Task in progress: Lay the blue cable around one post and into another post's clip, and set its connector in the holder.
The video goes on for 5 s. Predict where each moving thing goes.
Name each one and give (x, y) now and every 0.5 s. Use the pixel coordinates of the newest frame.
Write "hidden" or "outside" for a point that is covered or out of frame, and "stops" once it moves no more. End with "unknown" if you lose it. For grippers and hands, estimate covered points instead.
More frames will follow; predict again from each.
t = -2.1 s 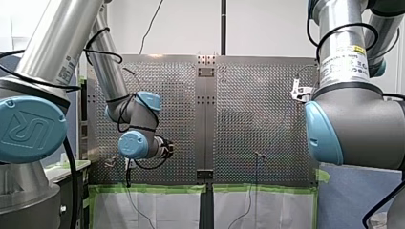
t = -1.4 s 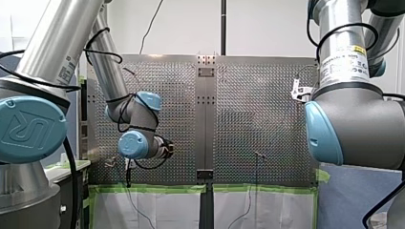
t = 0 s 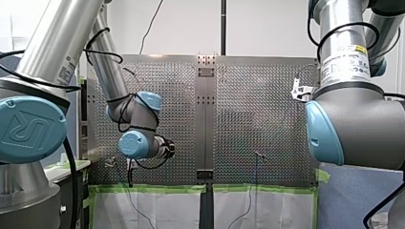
robot's left gripper: (172, 149) (189, 151) (206, 166) (225, 182) (238, 196) (242, 199) (246, 207) (253, 213) (250, 213) (248, 224) outside

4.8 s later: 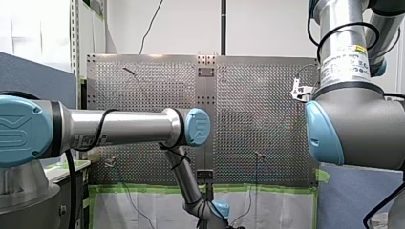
blue cable: (250, 202) (250, 202) (250, 202) (250, 202) (250, 202) (247, 202) (245, 202) (243, 202) (243, 202) (240, 201) (234, 199)
robot's left gripper: outside (259, 221) (250, 201) (259, 187) (260, 169) (257, 169) (253, 175) (251, 176) (250, 176) (250, 178) (243, 166)

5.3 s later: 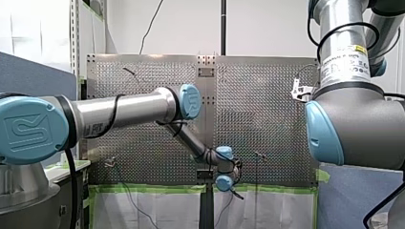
blue cable: (231, 197) (218, 191) (205, 186) (198, 176) (191, 166) (187, 156) (183, 145) (181, 135) (179, 125) (182, 113) (186, 100)
robot's left gripper: (238, 162) (231, 152) (222, 145) (213, 133) (202, 125) (190, 121) (186, 120) (176, 119) (168, 119) (170, 99) (162, 78)

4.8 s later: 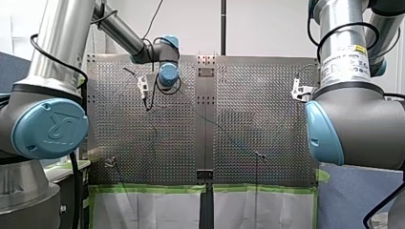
blue cable: (185, 105) (187, 91) (185, 87) (182, 84) (180, 81) (182, 99) (182, 92) (179, 101) stops
robot's left gripper: (166, 86) (158, 65) (143, 47) (138, 41) (127, 34) (127, 45) (126, 46) (118, 49) (118, 52) (116, 55) (108, 59)

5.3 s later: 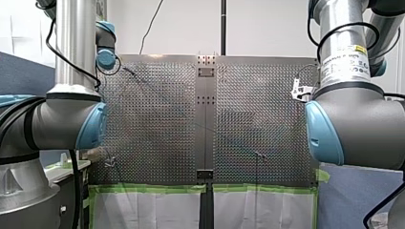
blue cable: (177, 104) (179, 111) (179, 114) stops
robot's left gripper: (108, 64) (108, 67) (111, 78) (113, 80) (117, 81) (118, 87) (119, 95) (120, 100) (118, 103) (117, 103) (124, 107)

